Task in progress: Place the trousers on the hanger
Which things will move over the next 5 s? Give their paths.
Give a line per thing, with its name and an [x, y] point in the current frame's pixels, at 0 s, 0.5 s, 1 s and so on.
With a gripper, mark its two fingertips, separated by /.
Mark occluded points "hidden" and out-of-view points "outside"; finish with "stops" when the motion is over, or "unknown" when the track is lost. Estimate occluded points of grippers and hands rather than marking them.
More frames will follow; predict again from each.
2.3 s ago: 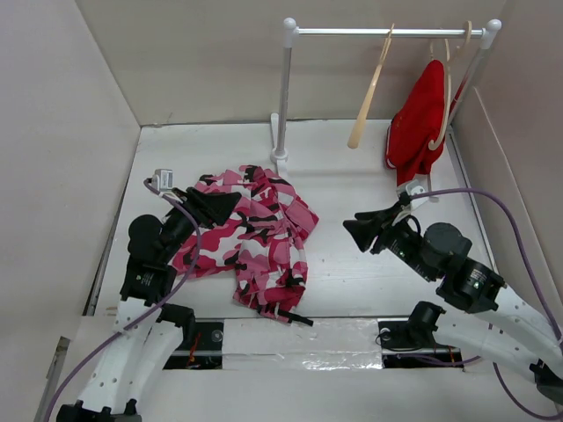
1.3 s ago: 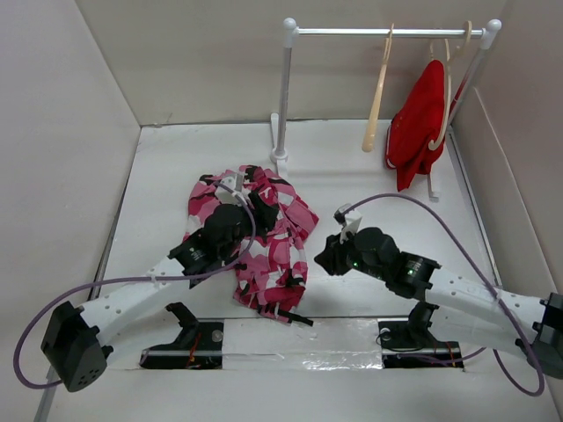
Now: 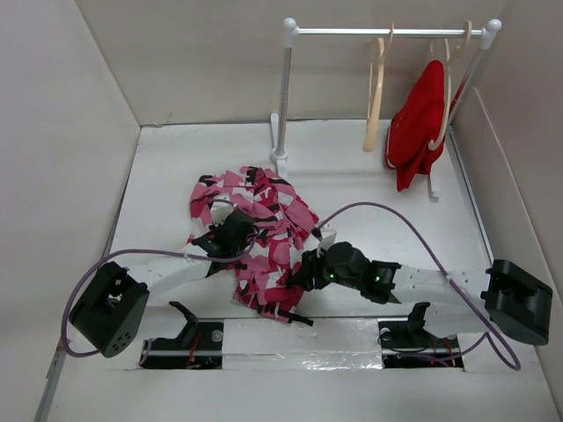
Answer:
pink camouflage trousers: [253, 236] [257, 236] [280, 236] [304, 247] [306, 252] [304, 246] [310, 244] [313, 243] stops
robot's left gripper: [235, 237]/[239, 236] [229, 229]/[233, 228] [187, 174]/[190, 172] [123, 161]/[126, 158] [175, 167]/[178, 165] [190, 152]/[202, 145] [229, 205]/[246, 196] [210, 240]/[224, 231] [212, 263]/[226, 254] [221, 268]/[237, 262] [224, 244]/[227, 243]
robot's right gripper: [291, 277]/[300, 272] [297, 279]/[297, 279] [367, 226]/[367, 226] [467, 200]/[467, 200] [431, 215]/[431, 215] [414, 200]/[414, 200] [431, 186]/[431, 186] [400, 174]/[423, 184] [385, 191]/[394, 192] [375, 197]/[386, 198] [377, 197]/[388, 197]

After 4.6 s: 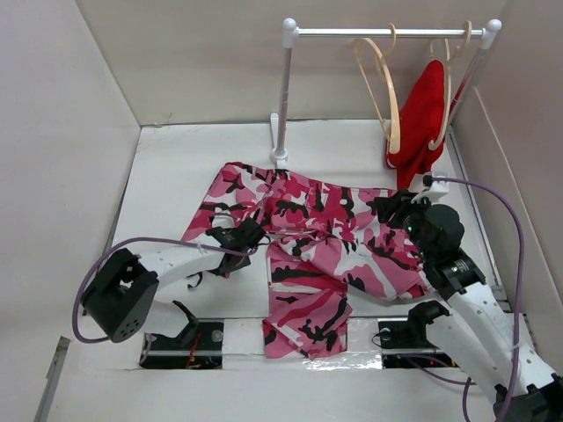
pink camouflage trousers: [313, 243] [318, 241] [311, 237] [308, 236] [306, 236] [306, 236] [306, 236] [305, 236] [290, 227] [283, 226] [281, 227]
robot's left gripper: [223, 268]/[237, 263] [211, 213]/[214, 211] [147, 159]/[150, 157] [125, 161]/[127, 158] [110, 223]/[118, 208] [240, 199]/[247, 197] [259, 281]/[282, 280] [274, 279]/[277, 279] [227, 222]/[231, 221] [226, 205]/[230, 204] [226, 208]/[230, 207]
robot's right gripper: [376, 197]/[386, 197] [376, 198]/[387, 198] [376, 198]/[387, 198] [375, 200]/[385, 200] [377, 199]/[387, 199] [373, 203]/[373, 203] [366, 204]/[374, 204] [369, 203]/[378, 203] [372, 201]/[391, 204] [399, 211]/[418, 223] [400, 231]/[409, 241]

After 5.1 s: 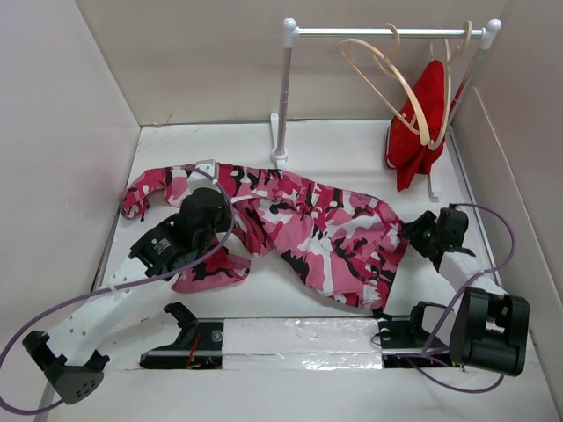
pink camouflage trousers: [281, 227] [281, 227] [281, 227] [281, 226] [292, 223] [295, 220] stops
robot's left gripper: [226, 208]/[230, 208] [225, 210]/[228, 210] [226, 210]/[230, 210] [224, 210]/[227, 210] [228, 211]/[231, 211] [242, 207]/[246, 207] [231, 203]/[248, 204] [212, 193]/[230, 190] [208, 210]/[224, 205] [204, 209]/[223, 203] [206, 196]/[228, 190]
robot's right gripper: [400, 231]/[409, 239] [418, 227]/[418, 227] [412, 217]/[423, 229] [401, 223]/[402, 223] [433, 199]/[433, 199] [452, 178]/[454, 180] [417, 172]/[431, 186] [318, 235]/[318, 235] [237, 270]/[252, 258] [226, 278]/[226, 278] [233, 233]/[233, 233]

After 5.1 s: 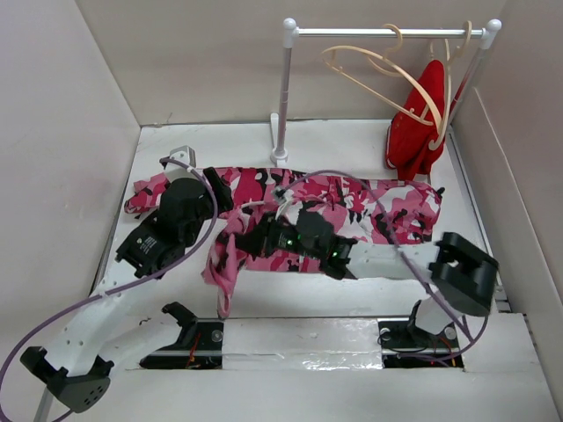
pink camouflage trousers: [297, 224] [293, 234] [293, 234] [293, 234] [295, 237] [296, 237] [296, 237] [296, 237] [296, 237] [296, 235] [300, 227]
robot's left gripper: [207, 194]/[229, 189] [213, 195]/[234, 187] [181, 190]/[195, 173] [161, 207]/[173, 186] [176, 220]/[185, 205] [190, 215]/[208, 195] [129, 211]/[141, 186] [132, 229]/[144, 205] [131, 205]/[137, 193] [139, 181]/[141, 179] [162, 106]/[165, 104]
robot's right gripper: [232, 245]/[232, 245] [242, 271]/[257, 265] [305, 213]/[306, 213] [300, 205]/[319, 202] [333, 223]/[347, 224] [334, 216]/[354, 217] [331, 215]/[338, 215] [318, 227]/[331, 224] [313, 230]/[325, 227] stops

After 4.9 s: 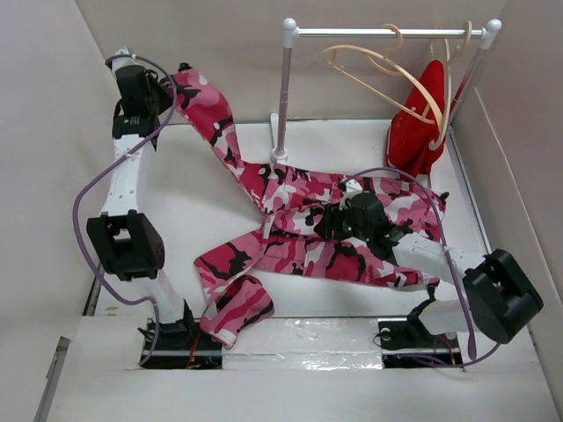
pink camouflage trousers: [301, 225] [297, 236] stops
robot's left gripper: [165, 95]/[168, 93] [135, 195]/[137, 193] [113, 185]/[121, 171] [164, 168]/[178, 159] [159, 165]/[174, 157] [165, 167]/[168, 166] [132, 162]/[139, 156] [175, 140]/[183, 134] [292, 198]/[298, 198] [295, 225]/[305, 228] [282, 225]/[292, 227]
robot's right gripper: [314, 229]/[325, 226] [313, 227]/[324, 224] [313, 225]/[324, 222] [318, 223]/[320, 223] [316, 225]/[319, 224] [315, 227]/[319, 226] [316, 226]/[320, 225] [354, 207]/[354, 207] [429, 200]/[448, 219] [424, 210]/[437, 230] [435, 217]/[435, 217]

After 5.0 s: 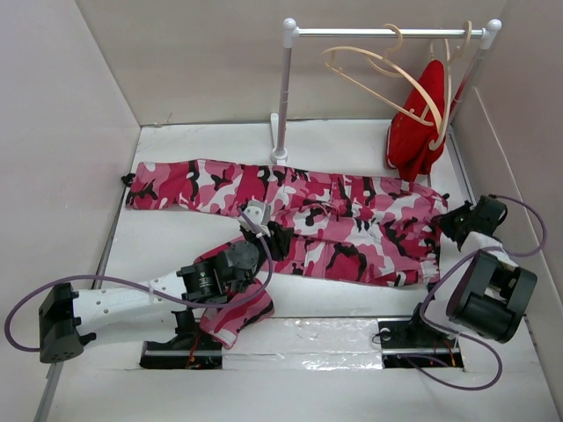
pink camouflage trousers: [295, 235] [308, 234] [308, 234] [308, 234] [308, 231] [309, 224] stops
robot's left gripper: [282, 225]/[292, 227] [277, 224]/[293, 227] [262, 212]/[276, 213] [257, 211]/[268, 211] [238, 212]/[248, 210] [187, 202]/[195, 197] [197, 211]/[209, 204] [206, 220]/[218, 210] [185, 233]/[190, 211] [195, 234]/[195, 214] [191, 226]/[190, 213]
robot's right gripper: [436, 217]/[436, 217] [468, 184]/[479, 206] [404, 201]/[404, 201] [288, 302]/[302, 290] [259, 313]/[259, 313] [184, 228]/[184, 228] [199, 199]/[218, 197] [281, 199]/[281, 199] [299, 227]/[299, 227] [294, 232]/[295, 232] [291, 236]/[292, 236]

